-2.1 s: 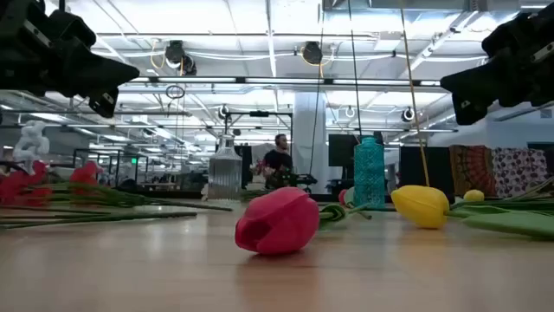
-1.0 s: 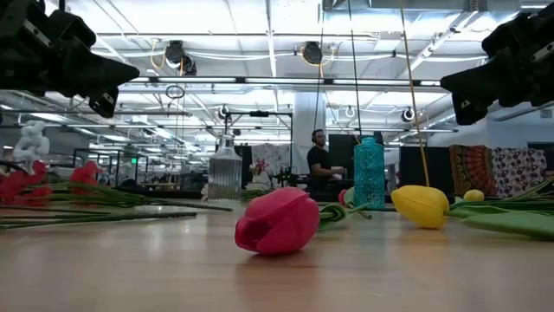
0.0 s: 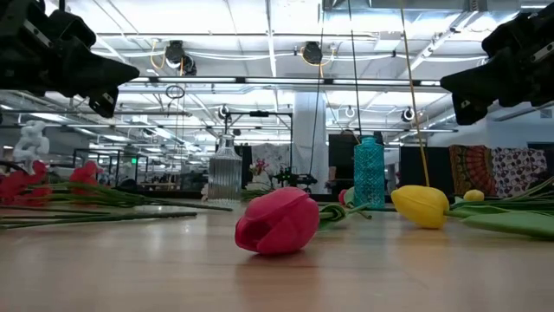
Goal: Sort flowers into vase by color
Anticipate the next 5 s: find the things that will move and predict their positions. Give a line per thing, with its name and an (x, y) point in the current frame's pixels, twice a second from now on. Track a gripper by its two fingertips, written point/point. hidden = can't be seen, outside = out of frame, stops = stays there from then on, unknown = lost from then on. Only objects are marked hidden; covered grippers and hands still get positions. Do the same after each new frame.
red tulip: (287, 220) (287, 220) (287, 220) (287, 220) (286, 220) (281, 217) (273, 190) (289, 96) (338, 47) (356, 37) (353, 53)
robot's right gripper: (441, 84)/(441, 84) (433, 83)/(433, 83) (379, 67)/(379, 67) (361, 89)/(361, 89) (343, 154)/(335, 153) (344, 242)/(316, 232) (305, 193)/(305, 193) (292, 91)/(292, 91) (329, 24)/(329, 24) (351, 10)/(351, 10) (347, 36)/(347, 36)

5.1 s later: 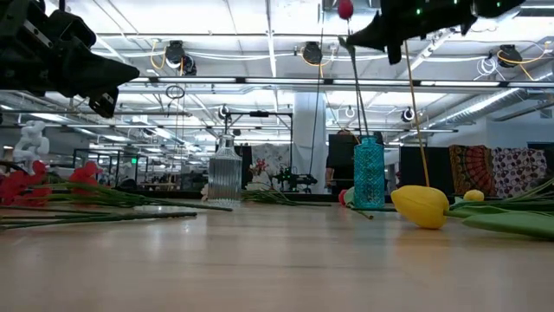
red tulip: (352, 56) (357, 100) (357, 104) stops
robot's left gripper: (135, 75)/(135, 75) (135, 75)/(135, 75) (135, 75)/(135, 75) (135, 75)/(135, 75) (135, 75)/(135, 75) (137, 75)/(137, 75) (138, 59)/(138, 59) (151, 59)/(151, 59) (186, 72)/(186, 72) (163, 109)/(163, 109) (132, 141)/(136, 140)
robot's right gripper: (346, 45)/(346, 45) (352, 90)/(352, 91) (352, 83)/(356, 91) (375, 71)/(378, 79) (398, 82)/(398, 84) (441, 90)/(441, 90) (473, 108)/(473, 108) (483, 110)/(483, 110) (501, 122)/(501, 122) (502, 162)/(502, 162) (491, 157)/(491, 157)

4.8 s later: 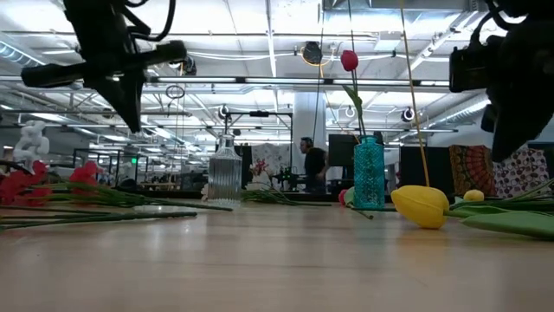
bunch of red flowers: (82, 191) (82, 191) (82, 191) (82, 191) (82, 192) (129, 179) (167, 124) (231, 37) (271, 2) (295, 1) (309, 1)
robot's left gripper: (137, 130)/(137, 130) (115, 159)/(136, 158) (120, 172)/(141, 171) (126, 192)/(147, 190) (110, 212)/(133, 211) (119, 208)/(121, 208) (169, 92)/(170, 92) outside outside outside outside
robot's right gripper: (496, 160)/(496, 160) (491, 156)/(491, 156) (490, 155)/(490, 155) (485, 151)/(485, 151) (482, 150)/(482, 150) (467, 135)/(467, 135) (459, 134)/(459, 134) (403, 93)/(403, 93) outside outside outside

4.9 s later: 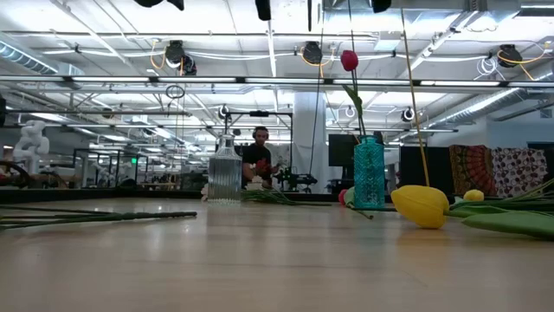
bunch of red flowers: (309, 1) (309, 1) (316, 4) (345, 17) (374, 29) (386, 30) (374, 25) (364, 41) (357, 62) (355, 82) (358, 96)
robot's left gripper: outside outside outside outside outside (199, 13)/(197, 4) stops
robot's right gripper: outside outside outside outside (382, 33)/(382, 33) (382, 64)/(382, 64) (367, 66)/(367, 66) (362, 79)/(363, 79) (355, 101)/(355, 101) (357, 110)/(360, 112) (370, 106)/(376, 110)

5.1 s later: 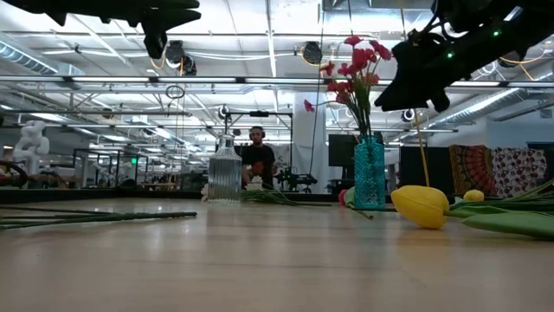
bunch of white flowers: (52, 218) (52, 218) (52, 218) (52, 218) (52, 218) (52, 218) (52, 218) (52, 218) (160, 161) (267, 103) (344, 55)
yellow tulip: (472, 213) (472, 213) (472, 213) (472, 213) (472, 213) (472, 213) (472, 213) (472, 213) (481, 211) (490, 209) (496, 208)
robot's left gripper: (199, 16)/(198, 6) (200, 32)/(200, 24) (209, 55)/(210, 49) (184, 74)/(175, 75) (185, 90)/(162, 98) (129, 110)/(100, 118) (87, 180)/(61, 184) (82, 224)/(58, 225) (97, 235)/(90, 235) (144, 223)/(141, 223) (278, 92)/(278, 92)
robot's right gripper: (375, 106)/(382, 111) (418, 100)/(421, 102) (431, 102)/(431, 103) (432, 103)/(432, 103) (441, 107)/(441, 107) (442, 107)/(442, 107) (444, 107)/(444, 107) (445, 106)/(445, 106) (444, 105)/(444, 105) (443, 105)/(443, 105) (448, 101)/(448, 101)

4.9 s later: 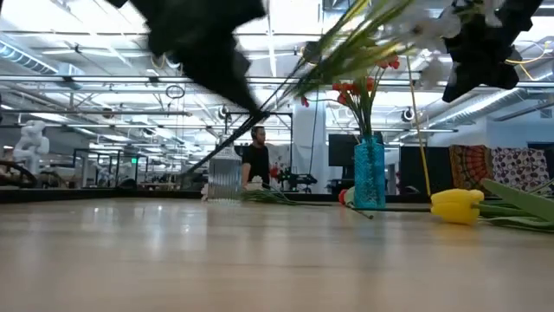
bunch of white flowers: (353, 57) (310, 47) (266, 36) (231, 30) (233, 43) (236, 60) (238, 77) (240, 89) stops
robot's left gripper: (268, 112)/(268, 112) (258, 58)/(258, 58) (227, 55)/(228, 54) (231, 70)/(232, 70) (228, 85)/(229, 85) (224, 96)/(225, 96) (227, 116)/(228, 116) (224, 123)/(229, 120) (212, 103)/(217, 99) (181, 102)/(184, 98) (139, 139)/(139, 139)
robot's right gripper: (446, 102)/(446, 102) (454, 97)/(454, 97) (431, 84)/(431, 84) (424, 80)/(424, 80) (423, 80)/(423, 80) (422, 80)/(422, 80) (420, 87)/(420, 87) (419, 90)/(419, 90) (424, 93)/(424, 93) (426, 95)/(426, 95) (422, 108)/(422, 108)

